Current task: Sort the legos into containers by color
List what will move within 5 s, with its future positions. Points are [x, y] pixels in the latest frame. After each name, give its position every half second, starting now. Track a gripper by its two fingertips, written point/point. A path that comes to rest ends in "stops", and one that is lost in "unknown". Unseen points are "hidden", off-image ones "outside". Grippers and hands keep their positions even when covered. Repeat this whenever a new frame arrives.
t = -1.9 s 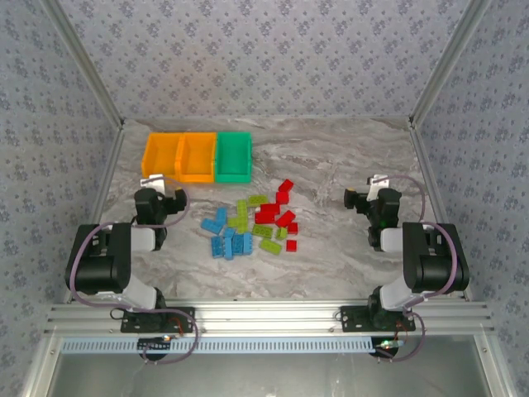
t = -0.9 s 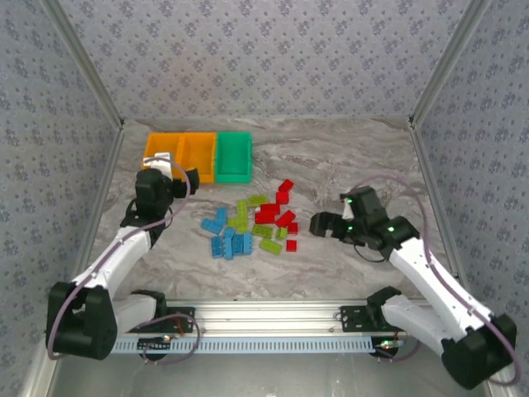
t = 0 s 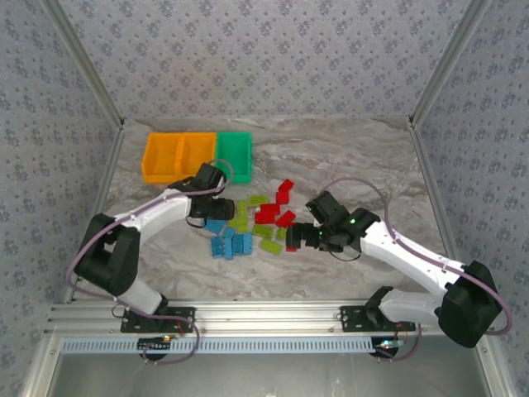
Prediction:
blue lego brick: [221, 216] hidden hidden hidden hidden [166, 162] stops
small red lego brick: [293, 228] [293, 228] [293, 228] [293, 228] [293, 228] [293, 228] [293, 228] hidden hidden [236, 164] [239, 164]
robot's left gripper: [208, 212]/[228, 212] [218, 214]/[225, 215] [177, 161]/[185, 160] [154, 149]/[161, 147] [157, 141]/[170, 136] [204, 173]/[225, 188] [214, 210]/[230, 235] [179, 189]/[207, 206] [164, 188]/[194, 198] [165, 189]/[196, 199] [200, 188]/[222, 187]
robot's right gripper: [291, 241]/[320, 244] [295, 238]/[323, 241] [298, 232]/[327, 237] [303, 231]/[332, 237] [306, 225]/[334, 231] [292, 227]/[310, 228] [289, 227]/[301, 229] [269, 184]/[278, 184] [230, 157]/[238, 155] [233, 158]/[245, 154] [279, 192]/[303, 184]

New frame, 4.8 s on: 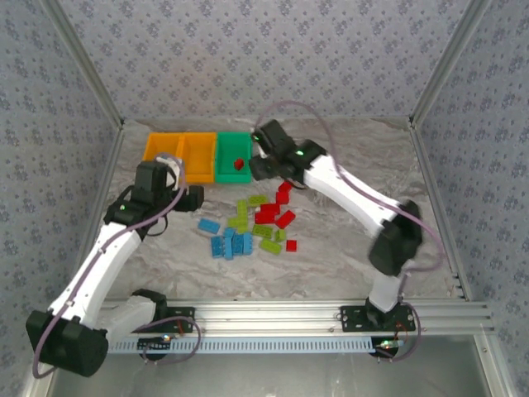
long green lego brick: [242, 208] hidden hidden hidden hidden hidden hidden [201, 162] stops
robot's left gripper: [172, 190]/[198, 192] [226, 207]/[244, 208] [237, 211]/[248, 212] [236, 199]/[243, 199] [193, 149]/[199, 147] [193, 147]/[206, 145] [214, 155]/[233, 165] [236, 212]/[241, 247] [232, 214]/[236, 249] [194, 168]/[221, 194] [180, 162]/[211, 178]
robot's right gripper: [256, 167]/[272, 161] [298, 217]/[329, 212] [313, 220]/[344, 220] [309, 225]/[340, 226] [306, 222]/[336, 223] [307, 224]/[337, 227] [299, 210]/[328, 217] [274, 182]/[298, 189] [286, 186]/[294, 189] [241, 172]/[250, 170] [223, 161]/[234, 157]

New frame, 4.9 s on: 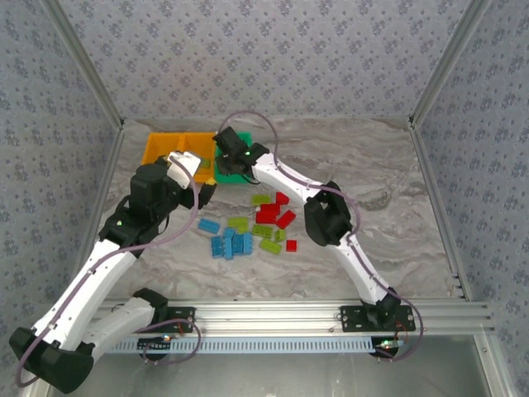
long blue lego brick: [209, 226] [209, 226] [209, 226] [209, 226] [203, 220] [175, 175] [165, 155] [170, 152] stops
robot's left gripper: [178, 161]/[210, 178] [174, 162]/[206, 172] [187, 198]/[212, 189] [200, 233]/[218, 214] [205, 234]/[212, 226] [171, 179]/[177, 173] [158, 160]/[165, 153] [158, 158]/[169, 148] [205, 187]/[225, 204] [224, 219]/[229, 252] [206, 194]/[224, 222]
robot's right gripper: [225, 163]/[234, 160] [222, 154]/[238, 147] [260, 213]/[280, 188] [284, 238]/[305, 214] [270, 228]/[295, 209] [276, 215]/[303, 203] [284, 215]/[310, 207] [292, 219]/[319, 216] [273, 243]/[298, 239] [274, 234]/[287, 235] [267, 217]/[273, 217]

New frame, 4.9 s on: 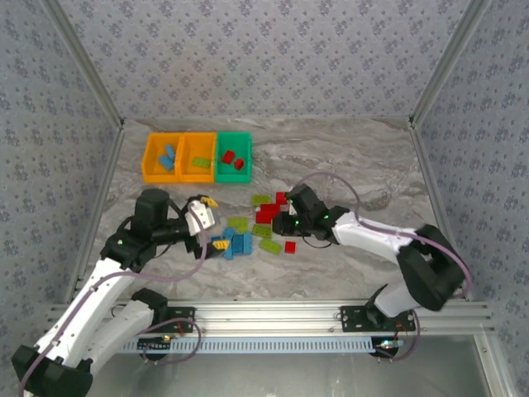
long blue lego brick: [217, 246] [217, 246] [217, 246] [217, 246] [217, 246] [217, 246] [215, 247] [205, 241] [183, 203] [160, 165] hidden
robot's left gripper: [217, 208]/[228, 240] [155, 177]/[187, 183] [151, 177]/[183, 181] [152, 178]/[184, 182] [164, 188]/[190, 186] [199, 243]/[217, 237] [205, 253]/[222, 247] [205, 249]/[213, 247] [158, 170]/[166, 166] [152, 154]/[164, 149] [183, 143]/[198, 143]
robot's right gripper: [274, 226]/[280, 226] [223, 178]/[229, 176] [203, 157]/[210, 155] [216, 170]/[228, 165] [270, 202]/[288, 193] [294, 214]/[321, 209] [295, 217]/[321, 213] [278, 234]/[300, 228] [272, 230]/[295, 222] [281, 226]/[305, 220] [283, 226]/[309, 223]

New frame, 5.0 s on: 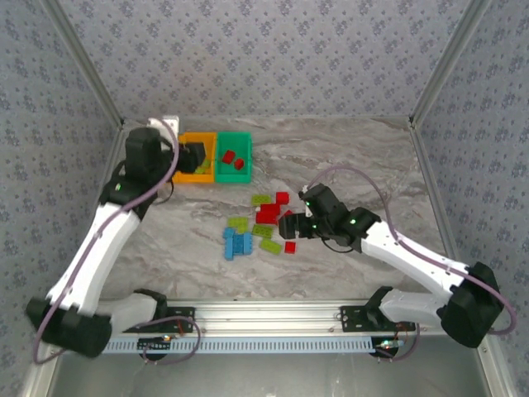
small red lego brick: [290, 247] [290, 247] hidden [341, 180] hidden hidden hidden [340, 180] [339, 181] hidden hidden
robot's left gripper: [184, 144]/[199, 144] [217, 207]/[228, 239] [223, 221]/[227, 254] [218, 208]/[228, 240] [220, 206]/[230, 238] [220, 207]/[230, 239] [221, 207]/[231, 239] [221, 207]/[231, 239] [221, 207]/[231, 239] [221, 208]/[230, 241] [201, 188]/[221, 216]
robot's right gripper: [283, 226]/[309, 224] [285, 246]/[308, 247] [290, 248]/[297, 249] [282, 213]/[298, 213] [331, 181]/[359, 188] [334, 181]/[349, 183] [335, 180]/[348, 181] [336, 175]/[346, 176] [332, 181]/[346, 181] [330, 177]/[337, 178] [253, 180]/[260, 178]

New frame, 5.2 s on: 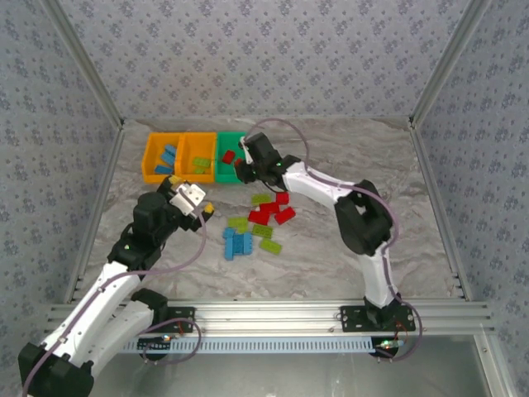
long blue lego brick: [229, 248] [229, 248] [229, 248] [229, 248] [228, 249] hidden hidden hidden [160, 155] hidden [160, 155]
robot's left gripper: [182, 181]/[208, 202] [179, 181]/[207, 201] [183, 182]/[211, 193] [215, 244]/[234, 243] [222, 249]/[233, 248] [220, 250]/[226, 249] [199, 188]/[205, 187] [156, 143]/[161, 141] [155, 143]/[165, 140] [182, 166]/[198, 169] [189, 206]/[209, 234]
robot's right gripper: [241, 170]/[247, 168] [228, 150]/[241, 146] [267, 175]/[286, 167] [291, 223]/[318, 217] [291, 222]/[318, 218] [290, 222]/[317, 219] [280, 226]/[305, 222] [280, 230]/[306, 225] [284, 227]/[311, 223] [271, 242]/[295, 233] [272, 250]/[284, 241]

